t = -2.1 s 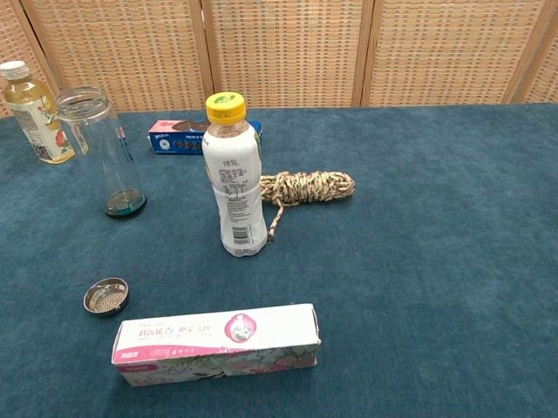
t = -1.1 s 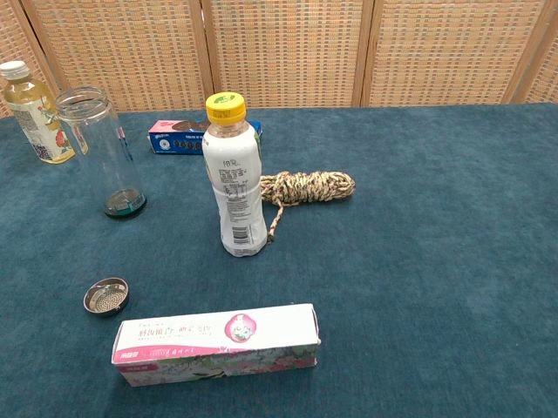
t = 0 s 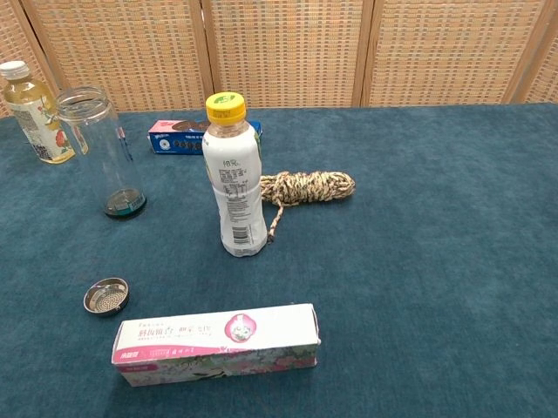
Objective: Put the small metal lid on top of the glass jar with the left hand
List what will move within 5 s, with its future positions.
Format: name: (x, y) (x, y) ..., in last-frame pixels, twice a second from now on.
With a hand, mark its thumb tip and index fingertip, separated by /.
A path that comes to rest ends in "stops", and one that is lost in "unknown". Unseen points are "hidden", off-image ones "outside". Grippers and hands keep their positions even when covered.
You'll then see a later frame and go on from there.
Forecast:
small metal strainer lid: (106, 297) (106, 297) (106, 297) (106, 297) (106, 297) (106, 297) (106, 297) (106, 296) (105, 294) (93, 268) (53, 175)
left robot hand: outside (6, 257)/(30, 197) (26, 290)/(67, 241) (59, 286)/(83, 255) (78, 283)/(94, 264) (90, 292)/(103, 275) (97, 293)/(107, 280) (100, 290)/(104, 281) (98, 288)/(101, 280) (86, 260)/(90, 254) (46, 161)/(48, 153)

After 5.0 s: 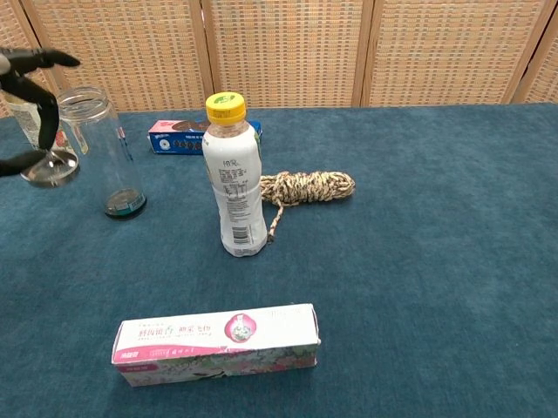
small metal strainer lid: (51, 168) (32, 66) (41, 52) (62, 73) (65, 86) (76, 92) (74, 91) (78, 96) (81, 101) stops
left robot hand: (43, 154)/(45, 146) (22, 45)/(26, 39) (33, 34)/(36, 27) (54, 56)/(57, 50) (58, 71)/(61, 66) (69, 79)/(71, 74) (68, 79)/(71, 73) (68, 83)/(71, 79) (67, 76)/(81, 57) (66, 65)/(95, 26) outside

